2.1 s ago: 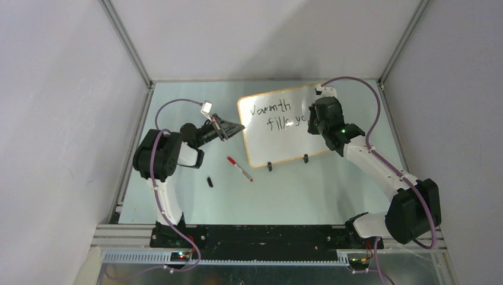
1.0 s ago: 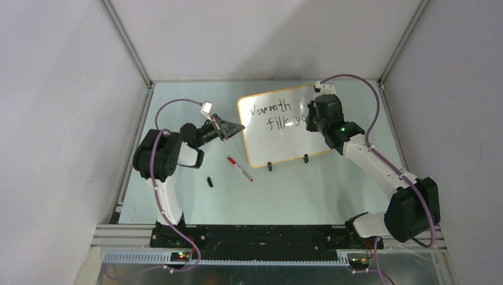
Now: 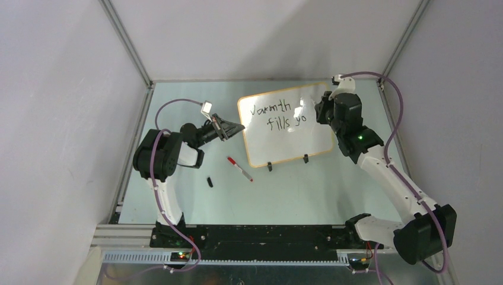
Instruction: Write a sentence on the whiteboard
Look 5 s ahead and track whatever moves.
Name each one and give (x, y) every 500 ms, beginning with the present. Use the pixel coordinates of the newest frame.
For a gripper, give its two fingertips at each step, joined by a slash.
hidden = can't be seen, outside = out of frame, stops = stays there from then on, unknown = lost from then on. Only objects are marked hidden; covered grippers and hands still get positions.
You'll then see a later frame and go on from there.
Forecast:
black-ink marker: (317, 106) (314, 115) stops
robot's right gripper: (318, 106)/(319, 106) (315, 115)/(317, 115) (313, 117)/(315, 117) (312, 118)/(314, 118) (313, 119)/(315, 119) (313, 120)/(314, 120) (313, 120)/(314, 120) (314, 124)/(315, 124) (316, 124)/(317, 124) (316, 120)/(317, 120) (316, 118)/(317, 118)

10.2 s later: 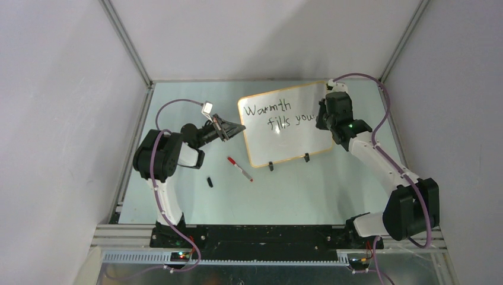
black-ink marker: (317, 117) (317, 116) (317, 117) (317, 118) (318, 118) (318, 117) (319, 116) (320, 115) (319, 116) (321, 117) (300, 125)
robot's right gripper: (319, 118)/(320, 119) (319, 115)/(320, 116) (320, 120)/(321, 120) (320, 120)/(321, 120) (320, 120)/(321, 120) (320, 118)/(322, 118) (322, 115)/(323, 116) (321, 116)/(323, 116) (320, 118)/(321, 118) (322, 119)/(324, 119) (299, 126)/(301, 126)

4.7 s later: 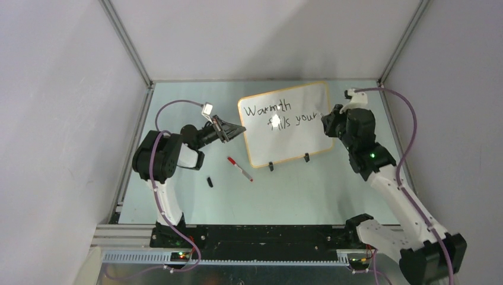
black-ink marker: (324, 117) (290, 128) (288, 124) (287, 127) (288, 128) (287, 135) (287, 137) (285, 138) hidden hidden hidden
robot's right gripper: (324, 118)/(325, 118) (291, 128)/(293, 128) (290, 123)/(291, 123) (287, 127)/(288, 127) (290, 127)/(292, 127) (287, 135)/(289, 135) (290, 143)/(291, 143) stops

